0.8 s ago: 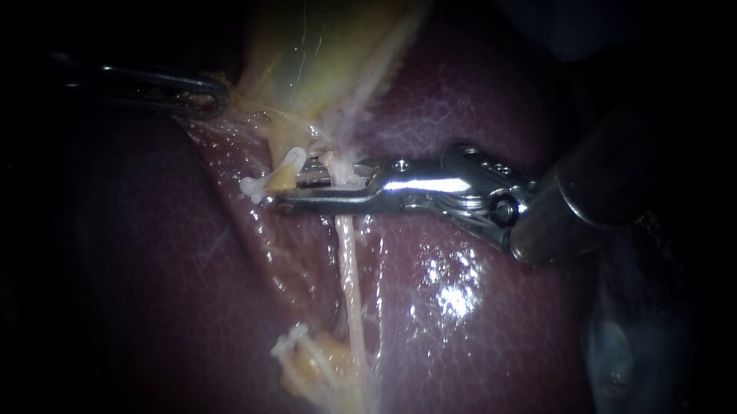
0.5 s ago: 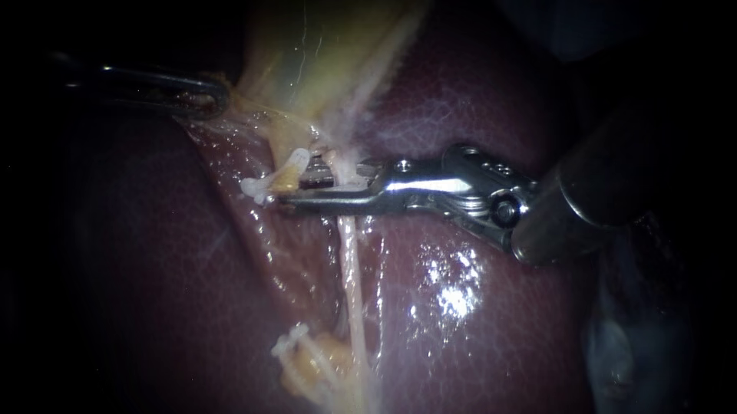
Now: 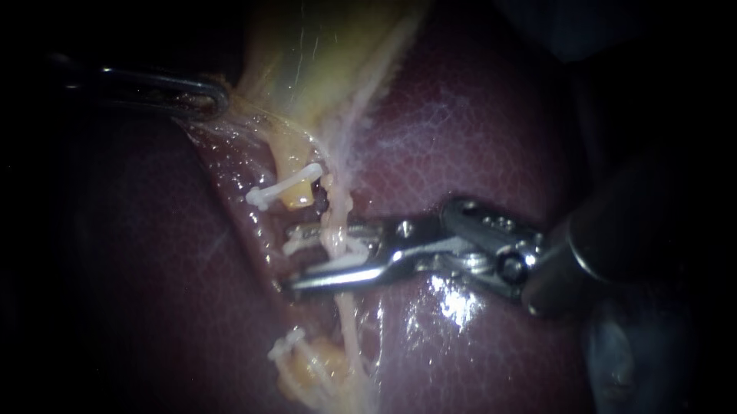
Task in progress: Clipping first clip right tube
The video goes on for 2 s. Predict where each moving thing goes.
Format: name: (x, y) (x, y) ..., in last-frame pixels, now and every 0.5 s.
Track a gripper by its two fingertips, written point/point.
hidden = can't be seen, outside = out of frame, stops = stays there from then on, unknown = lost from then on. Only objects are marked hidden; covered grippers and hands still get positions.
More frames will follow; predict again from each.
white surgical clip: (329, 253) (329, 319) (332, 328) (334, 338) (335, 344)
right gripper: (282, 287)/(289, 233) (293, 358)/(286, 301) (293, 359)/(288, 318) (293, 359)/(291, 334) (293, 360)/(293, 344)

